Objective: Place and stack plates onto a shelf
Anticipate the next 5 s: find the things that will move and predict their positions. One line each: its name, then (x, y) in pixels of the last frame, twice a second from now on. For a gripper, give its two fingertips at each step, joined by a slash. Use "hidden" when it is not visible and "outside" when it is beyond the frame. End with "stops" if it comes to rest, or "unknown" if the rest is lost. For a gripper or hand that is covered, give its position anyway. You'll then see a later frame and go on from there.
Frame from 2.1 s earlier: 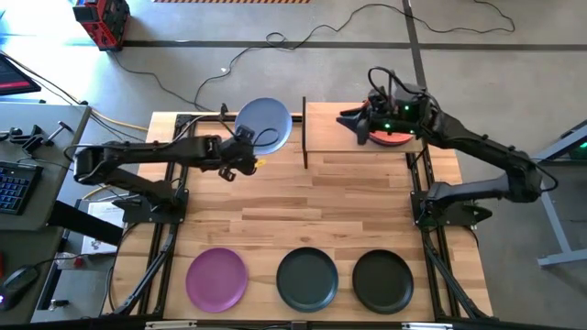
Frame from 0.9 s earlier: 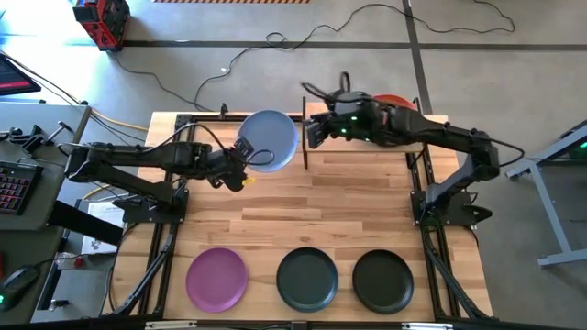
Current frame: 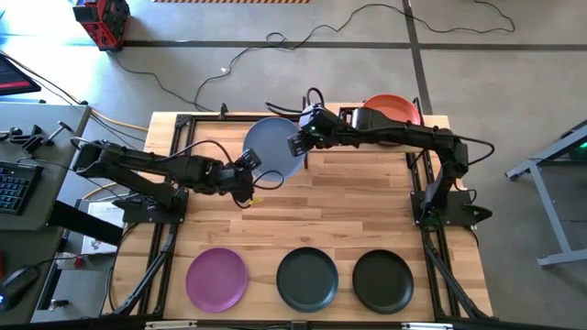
light blue plate: (273, 149) (276, 150) (279, 151) (280, 153) (289, 146) (303, 134) (314, 128) (325, 122) (337, 116) (334, 124) (335, 130)
robot's left gripper: (252, 166)/(252, 166) (256, 165)/(256, 165) (256, 166)/(256, 166) (259, 169)/(257, 171) (258, 162)/(256, 168) (253, 149)/(253, 156) (242, 129)/(243, 136) (233, 119)/(235, 125) (230, 115)/(232, 122) stops
robot's right gripper: (299, 138)/(307, 135) (301, 139)/(308, 136) (305, 140)/(305, 140) (306, 141)/(306, 141) (313, 142)/(313, 142) (326, 126)/(326, 126) (346, 96)/(346, 96) (356, 86)/(356, 86) (354, 96)/(354, 96) (350, 103)/(350, 103) (351, 111)/(351, 111)

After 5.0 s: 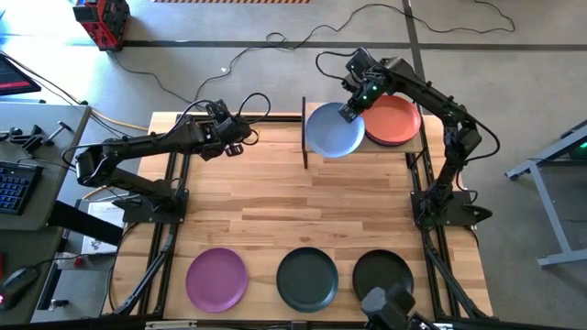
robot's left gripper: (230, 115)/(233, 121) (230, 115)/(233, 121) (230, 115)/(233, 121) (230, 115)/(233, 121) (230, 115)/(233, 121) (230, 115)/(233, 121) (229, 116)/(232, 122) (232, 151)/(235, 157) (234, 170)/(237, 176) (236, 172)/(238, 178) (237, 175)/(239, 181)
robot's right gripper: (351, 111)/(351, 111) (359, 111)/(359, 111) (354, 108)/(354, 108) (349, 105)/(349, 105) (350, 106)/(350, 106) (349, 107)/(351, 105) (343, 107)/(346, 104) (330, 154)/(333, 151) (328, 203)/(330, 199) (322, 243)/(325, 239) (325, 256)/(327, 252)

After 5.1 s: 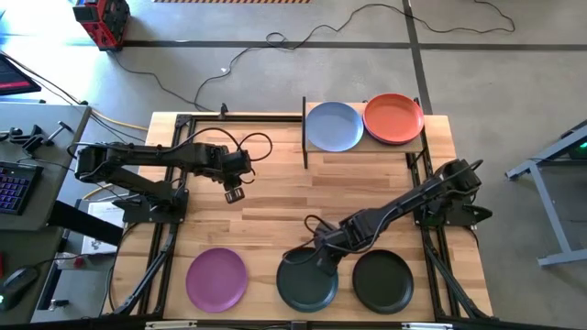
dark teal plate: (307, 280) (307, 280) (307, 280) (307, 279) (305, 269) (302, 244) (300, 215) (315, 144) (328, 105) (334, 102) (336, 114)
robot's left gripper: (237, 175)/(239, 181) (237, 175)/(239, 181) (237, 174)/(239, 181) (237, 174)/(239, 181) (237, 174)/(239, 181) (237, 174)/(239, 181) (236, 168)/(238, 174) (232, 160)/(235, 166) (228, 155)/(231, 160) stops
robot's right gripper: (326, 256)/(328, 252) (325, 257)/(328, 253) (324, 259)/(326, 255) (326, 258)/(326, 258) (322, 245)/(322, 245) (317, 230)/(317, 230) (320, 195)/(320, 195) (339, 134)/(339, 134) (353, 97)/(353, 97) (358, 84)/(358, 84) (356, 97)/(356, 97)

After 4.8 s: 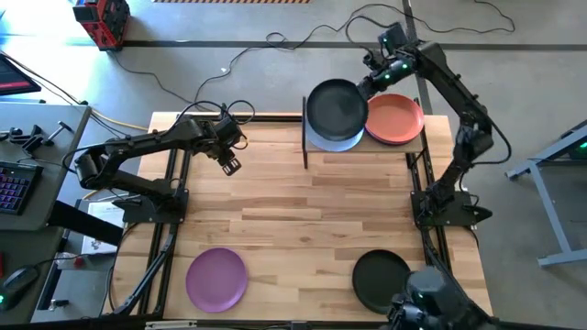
dark teal plate: (337, 110) (336, 119) (335, 122) stops
robot's left gripper: (226, 151)/(229, 156) (226, 151)/(229, 156) (226, 151)/(229, 156) (226, 151)/(229, 156) (226, 151)/(229, 156) (224, 150)/(228, 154) (224, 150)/(228, 154) (231, 164)/(234, 169) (234, 190)/(237, 196) (227, 224)/(228, 231) (223, 240)/(222, 247)
robot's right gripper: (358, 92)/(358, 92) (356, 102)/(356, 102) (355, 106)/(355, 106) (355, 106)/(355, 106) (356, 105)/(356, 105) (355, 105)/(357, 105) (354, 102)/(357, 99) (340, 132)/(342, 130) (325, 178)/(326, 173) (326, 197)/(328, 192) (326, 197)/(328, 192)

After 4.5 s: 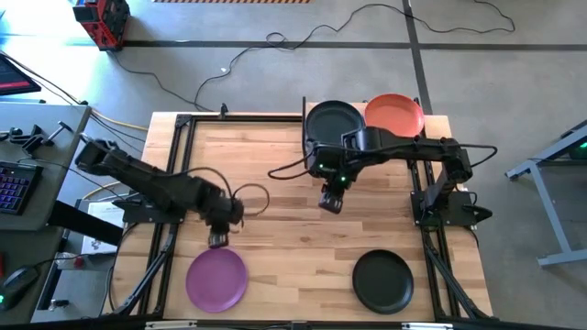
purple plate: (216, 280) (216, 280) (216, 280) (217, 280) (217, 280) (218, 279) (224, 267) (238, 241) (256, 209) (276, 178) (284, 161)
robot's left gripper: (227, 224)/(228, 231) (223, 240)/(222, 247) (229, 244)/(228, 251) (229, 246)/(228, 253) (229, 248)/(228, 254) (229, 250)/(229, 251) (230, 239)/(230, 239) (234, 211)/(234, 211) (243, 182)/(243, 183) (256, 156)/(256, 156) (261, 141)/(261, 141)
robot's right gripper: (326, 197)/(328, 192) (326, 197)/(328, 192) (326, 197)/(328, 192) (326, 197)/(327, 192) (325, 197)/(326, 192) (323, 197)/(325, 192) (322, 194)/(325, 187) (320, 183)/(325, 175) (314, 171)/(320, 163) (313, 154)/(320, 147) (309, 147)/(316, 141)

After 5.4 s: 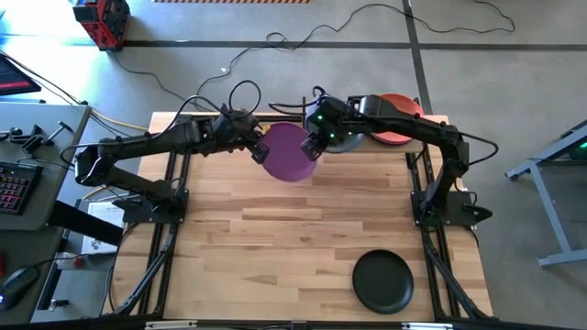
purple plate: (288, 152) (291, 150) (293, 150) (301, 153) (311, 141) (323, 122) (333, 108) (333, 120) (334, 123) stops
robot's left gripper: (264, 134)/(264, 134) (266, 132)/(266, 132) (269, 134)/(271, 135) (274, 129)/(278, 133) (272, 124)/(275, 128) (268, 117)/(271, 120) stops
robot's right gripper: (310, 144)/(316, 139) (314, 139)/(315, 138) (314, 137)/(314, 137) (322, 137)/(322, 137) (331, 126)/(331, 126) (346, 104)/(346, 104) (355, 98)/(355, 98) (355, 109)/(355, 109) (355, 110)/(355, 110) (353, 111)/(356, 109) (354, 103)/(358, 101)

